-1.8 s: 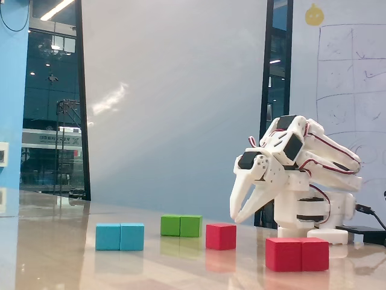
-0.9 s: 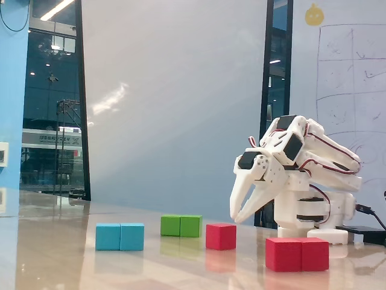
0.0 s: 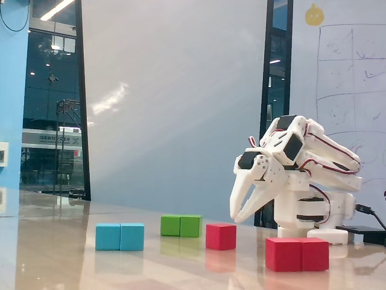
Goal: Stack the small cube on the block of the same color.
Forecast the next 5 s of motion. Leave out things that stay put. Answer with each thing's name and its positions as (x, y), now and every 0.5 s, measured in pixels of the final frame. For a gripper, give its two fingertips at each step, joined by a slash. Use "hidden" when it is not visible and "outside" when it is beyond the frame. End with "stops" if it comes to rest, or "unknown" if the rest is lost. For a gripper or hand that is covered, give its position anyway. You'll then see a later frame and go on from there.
gripper: (236, 221)/(236, 221) (236, 221)/(236, 221) (230, 185)/(230, 185) (220, 130)/(220, 130) (213, 129)/(213, 129) (214, 167)/(214, 167) (236, 196)/(236, 196) (236, 213)/(236, 213) (234, 215)/(232, 215) (234, 216)/(209, 222) (237, 219)/(208, 226)

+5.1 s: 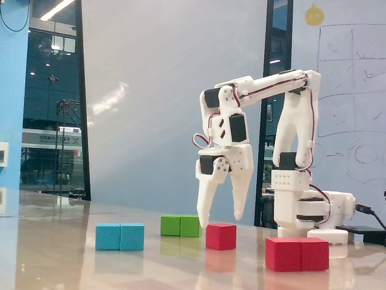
small red cube: (221, 236) (221, 236) (221, 236) (223, 236) (225, 231) (219, 205) (231, 192) (263, 180) (301, 176) (303, 196) (294, 214)
gripper: (237, 222)/(207, 228) (236, 231)/(207, 237) (236, 232)/(207, 239) (236, 233)/(220, 236) (236, 232)/(219, 236) (233, 201)/(216, 204) (230, 188)/(214, 189) (272, 175)/(263, 172) (311, 172)/(309, 169) (312, 194)/(311, 195) (300, 215)/(295, 218)

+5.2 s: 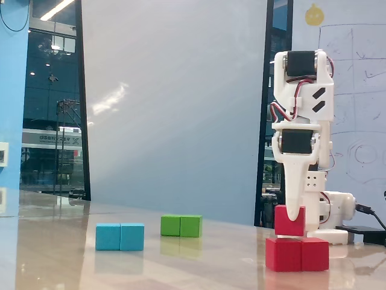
gripper: (299, 216)/(295, 219) (299, 220)/(295, 224) (299, 220)/(294, 224) (299, 220)/(291, 226) (269, 218)/(251, 223) (201, 212)/(168, 213) (175, 167)/(144, 149) (190, 165)/(166, 138) (201, 179)/(187, 158) (206, 195)/(206, 195) (220, 216)/(220, 216)

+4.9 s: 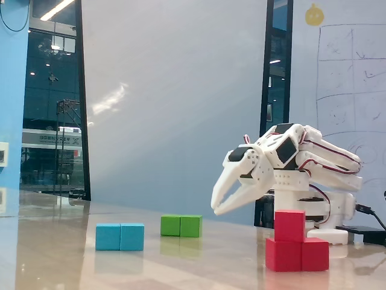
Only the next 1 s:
gripper: (216, 211)/(216, 211) (236, 232)/(236, 232) (238, 232)/(238, 232)

